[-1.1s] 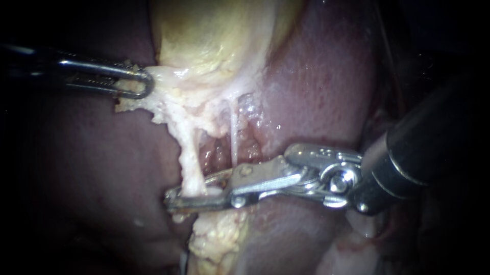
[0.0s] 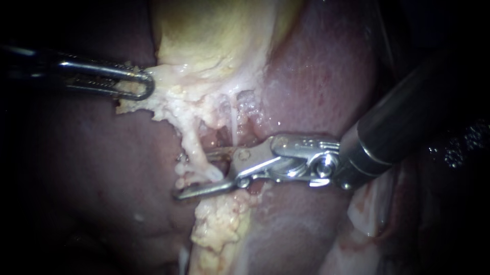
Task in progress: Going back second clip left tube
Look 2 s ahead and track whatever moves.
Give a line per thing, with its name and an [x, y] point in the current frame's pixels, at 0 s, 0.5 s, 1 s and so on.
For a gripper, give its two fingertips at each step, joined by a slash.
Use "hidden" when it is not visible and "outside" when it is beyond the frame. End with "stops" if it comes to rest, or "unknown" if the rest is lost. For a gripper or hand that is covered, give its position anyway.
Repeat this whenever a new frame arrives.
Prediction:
gallbladder with white tubes: [217, 72] [217, 72] [217, 72] [222, 73] [227, 73]
white surgical clip: [200, 176] [199, 175] [200, 175] [206, 177] [214, 180]
left gripper: [154, 85]/[150, 90] [154, 86]/[150, 91] [155, 87]/[151, 92] [164, 93]/[159, 98] [188, 98]/[184, 102]
right gripper: [181, 159]/[175, 196] [205, 150]/[206, 194] [265, 146]/[266, 195] [291, 132]/[292, 182] [291, 132]/[292, 182]

